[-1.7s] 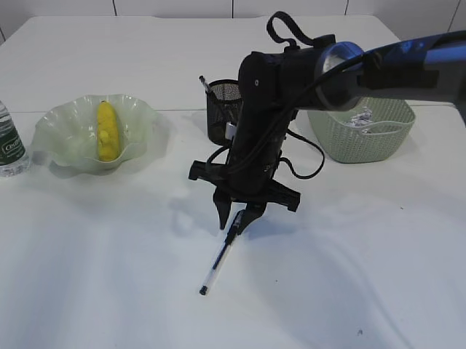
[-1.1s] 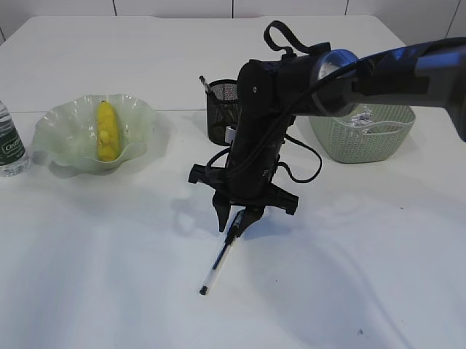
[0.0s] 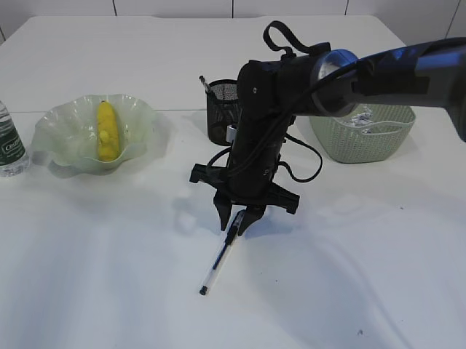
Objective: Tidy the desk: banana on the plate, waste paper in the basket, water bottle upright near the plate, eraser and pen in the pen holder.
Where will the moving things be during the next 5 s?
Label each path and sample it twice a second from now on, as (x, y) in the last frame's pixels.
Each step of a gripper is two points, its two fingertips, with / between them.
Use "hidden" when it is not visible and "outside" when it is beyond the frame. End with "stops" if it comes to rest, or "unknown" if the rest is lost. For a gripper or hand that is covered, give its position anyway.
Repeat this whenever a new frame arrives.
robot's right gripper: (224, 225)/(237, 229) (226, 224)/(239, 228) (227, 224)/(240, 228) (228, 224)/(241, 228) (228, 229)/(241, 233) (226, 226)/(239, 230) (225, 224)/(238, 228) (226, 224)/(238, 228) (225, 221)/(238, 225) (229, 219)/(241, 223) (232, 218)/(245, 221)

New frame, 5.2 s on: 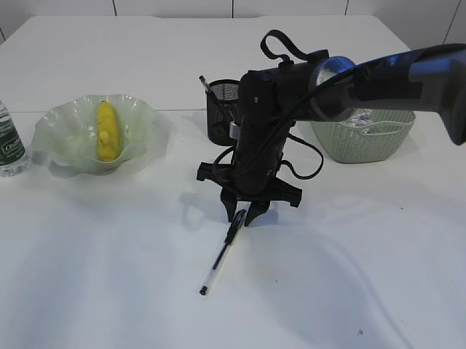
black and clear pen: (223, 252) (223, 252) (223, 252) (223, 252) (223, 252) (230, 253) (236, 250) (242, 212) (249, 167) (259, 122) (266, 79)
robot's right gripper: (231, 217)/(244, 220) (230, 212)/(243, 216) (231, 216)/(243, 219) (230, 215)/(243, 219) (231, 216)/(244, 220) (235, 221)/(242, 223) (239, 218)/(245, 219) (241, 190)/(245, 191) (257, 134)/(261, 134) (279, 84)/(283, 84) (267, 40)/(271, 40)

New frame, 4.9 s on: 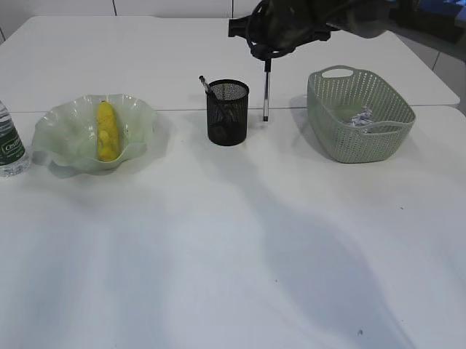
black and clear pen: (267, 84) (258, 53) (249, 30) (245, 27) (239, 34) (233, 51) (229, 62) (231, 63) (230, 64) (225, 80) (220, 97)
robot's right gripper: (270, 46)/(274, 47) (261, 9)/(265, 9) outside outside outside (235, 18)/(239, 18) (232, 35)/(235, 35) (231, 35)/(235, 34) (230, 35)/(236, 34) (228, 36)/(238, 34) (228, 28)/(238, 26)

